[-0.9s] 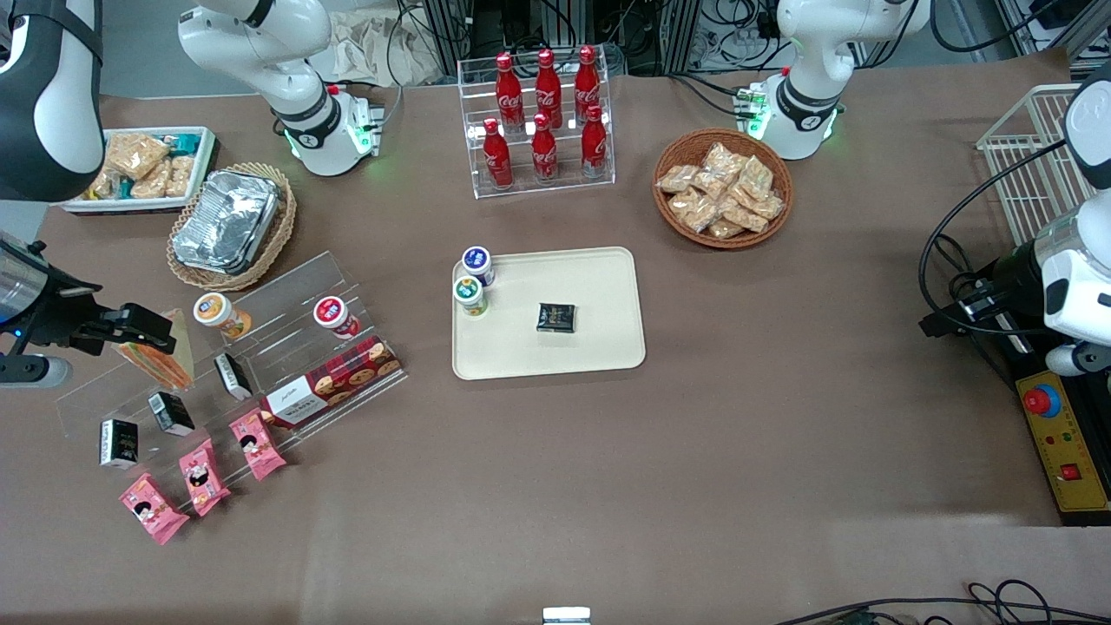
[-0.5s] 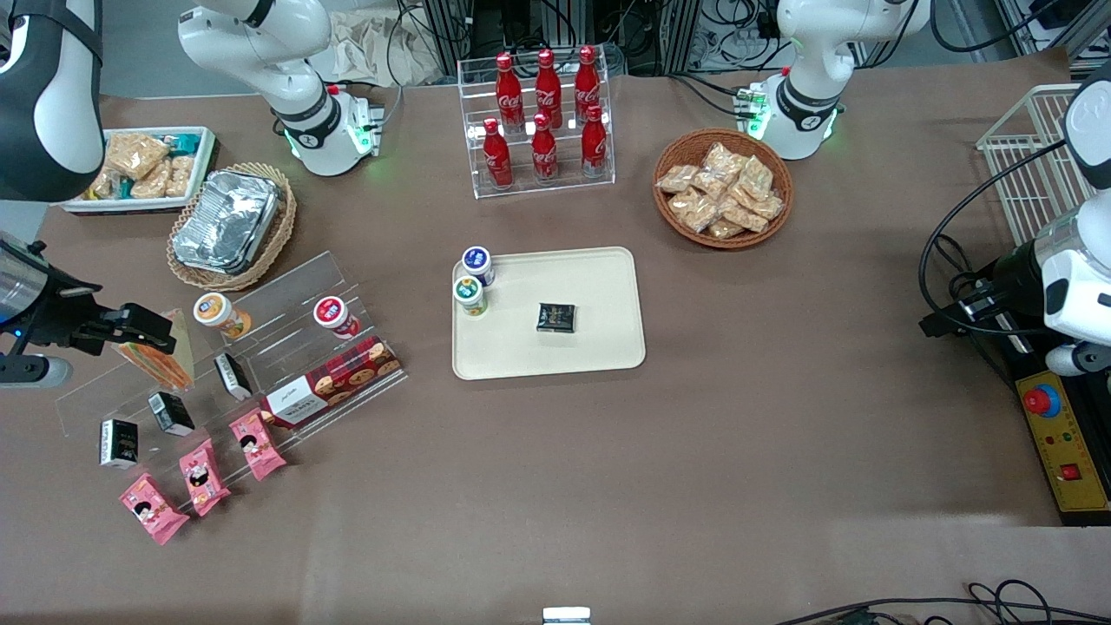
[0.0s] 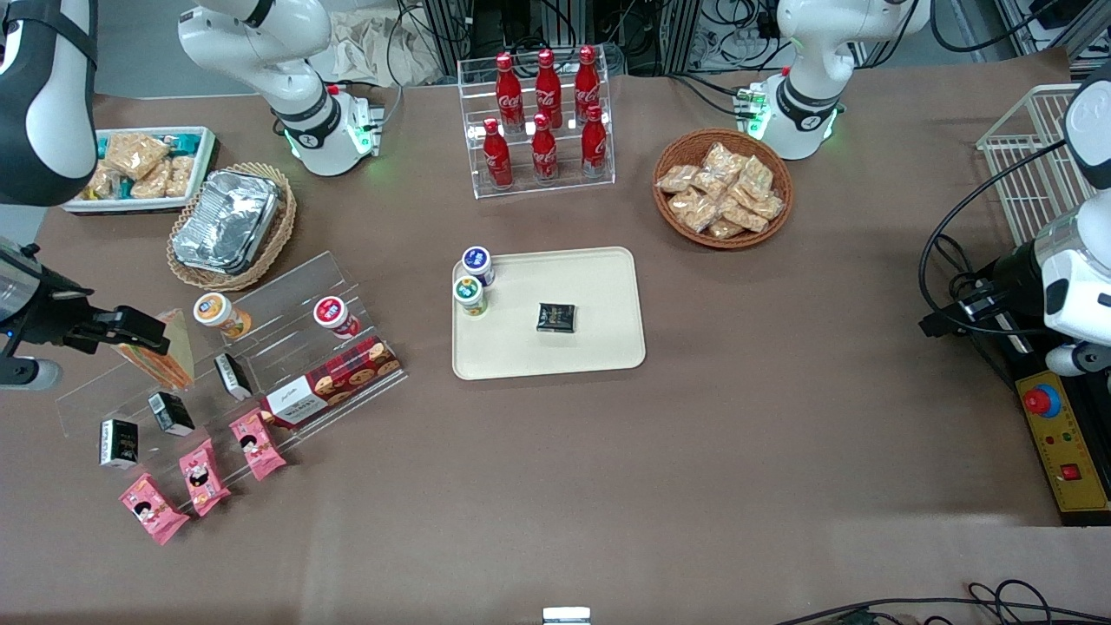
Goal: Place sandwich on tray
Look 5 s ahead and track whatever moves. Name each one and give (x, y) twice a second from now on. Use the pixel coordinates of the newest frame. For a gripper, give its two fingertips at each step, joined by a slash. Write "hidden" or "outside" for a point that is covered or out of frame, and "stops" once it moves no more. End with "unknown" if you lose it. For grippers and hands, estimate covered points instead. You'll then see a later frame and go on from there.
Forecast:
triangular wrapped sandwich: (158, 349) (158, 349) (158, 349) (158, 349) (158, 349) (158, 349) (148, 356) (183, 366) (266, 378) (407, 382) (512, 379)
gripper: (101, 347)/(165, 348) (65, 347)/(132, 344) (62, 338)/(125, 327) (92, 343)/(149, 326) (121, 348)/(174, 332) (140, 348)/(175, 336) (133, 352)/(152, 344) (112, 355)/(125, 349) (254, 374)/(264, 366) (397, 379)/(406, 370) (496, 381)/(503, 372)

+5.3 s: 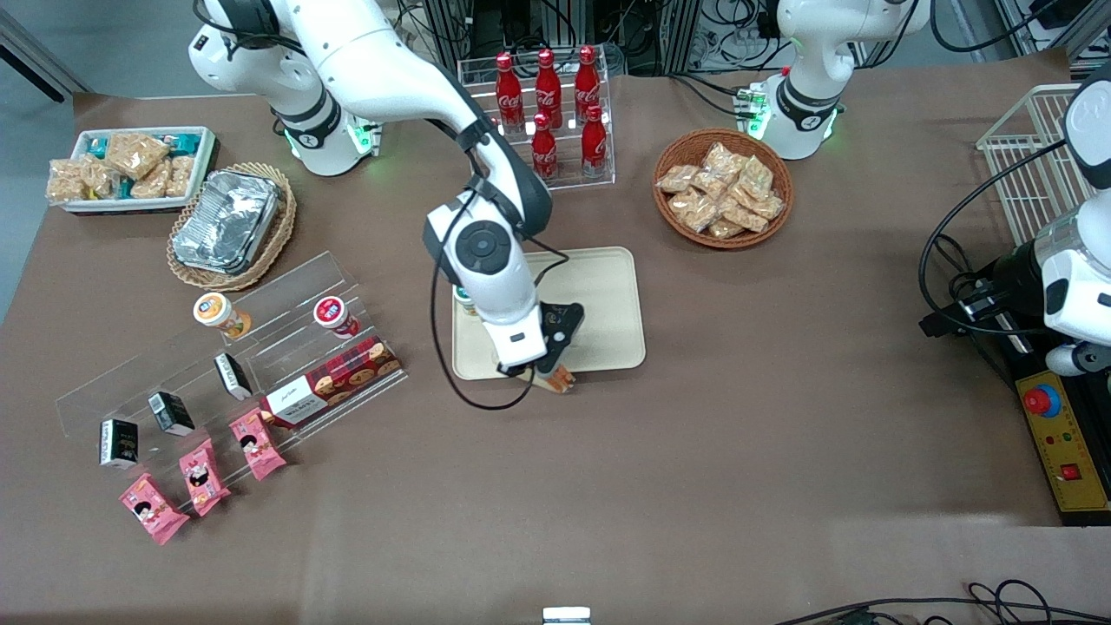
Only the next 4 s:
triangular wrapped sandwich: (545, 370) (567, 340) (561, 328) stops
gripper: (531, 365)/(536, 357) (566, 341)/(568, 332) (564, 333)/(565, 324) (561, 340)/(564, 316) (556, 341)/(564, 298) (467, 325)/(488, 273) (322, 302)/(371, 256) (207, 299)/(274, 282) (108, 307)/(174, 303)

